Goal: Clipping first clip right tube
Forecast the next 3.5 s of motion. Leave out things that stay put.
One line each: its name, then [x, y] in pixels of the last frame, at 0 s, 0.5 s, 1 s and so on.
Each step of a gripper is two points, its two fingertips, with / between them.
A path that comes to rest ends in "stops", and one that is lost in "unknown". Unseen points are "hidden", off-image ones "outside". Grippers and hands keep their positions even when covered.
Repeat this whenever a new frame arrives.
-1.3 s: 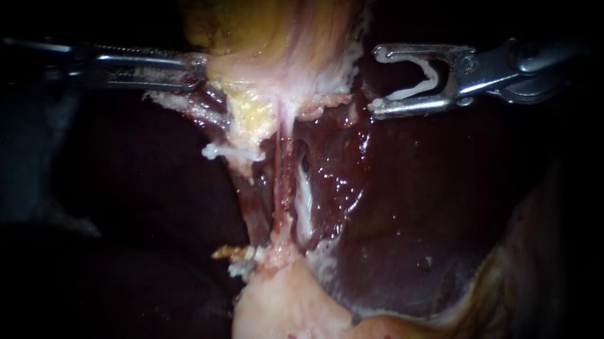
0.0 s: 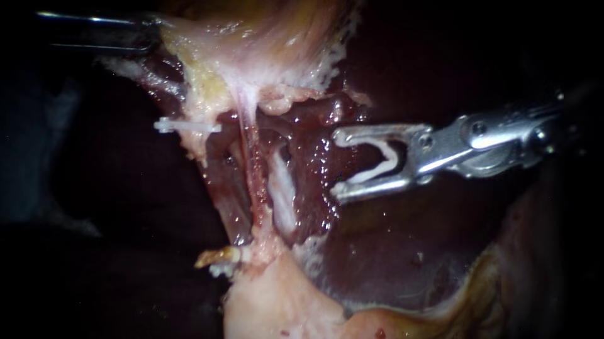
white surgical clip: [370, 163] [312, 207] [275, 240] [269, 255] [263, 270] [259, 268] [256, 262] [254, 256]
right gripper: [335, 136]/[334, 194] [281, 184]/[279, 238] [246, 219]/[243, 271] [237, 233]/[237, 285] [228, 248]/[231, 300] [225, 250]/[227, 293] [223, 250]/[224, 280] [220, 250]/[221, 267]

